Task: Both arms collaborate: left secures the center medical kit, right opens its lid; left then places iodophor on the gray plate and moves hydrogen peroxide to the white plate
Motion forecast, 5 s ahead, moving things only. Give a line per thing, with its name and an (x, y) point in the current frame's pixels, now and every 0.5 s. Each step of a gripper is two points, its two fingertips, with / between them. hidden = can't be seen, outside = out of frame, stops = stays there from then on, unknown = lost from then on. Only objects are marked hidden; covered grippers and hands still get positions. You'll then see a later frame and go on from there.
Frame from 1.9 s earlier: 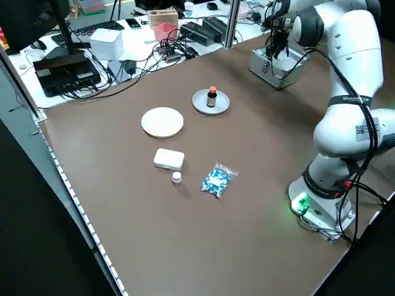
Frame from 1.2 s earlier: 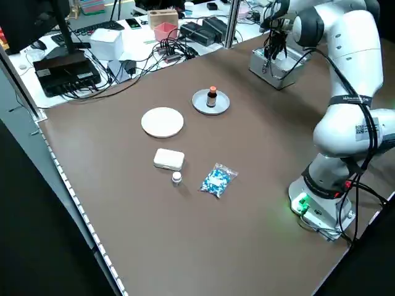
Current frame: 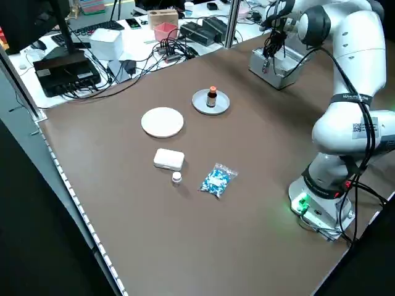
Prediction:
small white bottle with teal label: hidden hidden hidden hidden hidden (251, 35) (231, 39) hidden hidden hidden hidden
black robot gripper: (266, 59)/(273, 56) (267, 58)/(273, 56) (267, 58)/(272, 56) (264, 51)/(269, 48) (261, 42)/(266, 39) (254, 36)/(259, 33) (233, 41)/(239, 38) (210, 55)/(216, 51) (185, 73)/(191, 70) (160, 92)/(166, 89) (159, 103)/(165, 100)

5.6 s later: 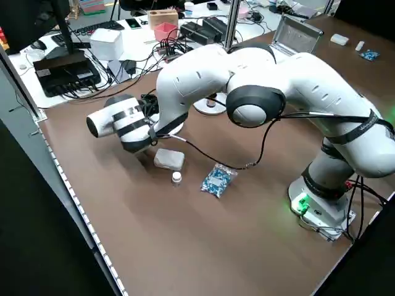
black robot gripper: (160, 114)/(166, 111) (159, 116)/(167, 112) (158, 119)/(169, 113) (155, 110)/(166, 104) (152, 100)/(163, 94) (178, 82)/(188, 77) (203, 64)/(214, 59) (220, 48)/(230, 43) (217, 35)/(229, 29) (215, 21)/(227, 16) (216, 8)/(229, 4)

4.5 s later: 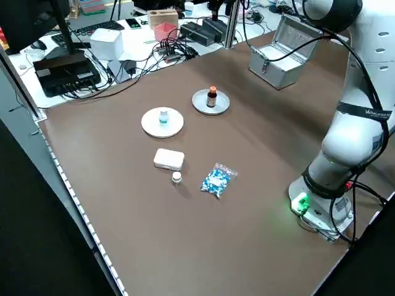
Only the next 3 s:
black robot gripper: (215, 20)/(227, 15) (217, 8)/(229, 3) outside outside outside outside outside

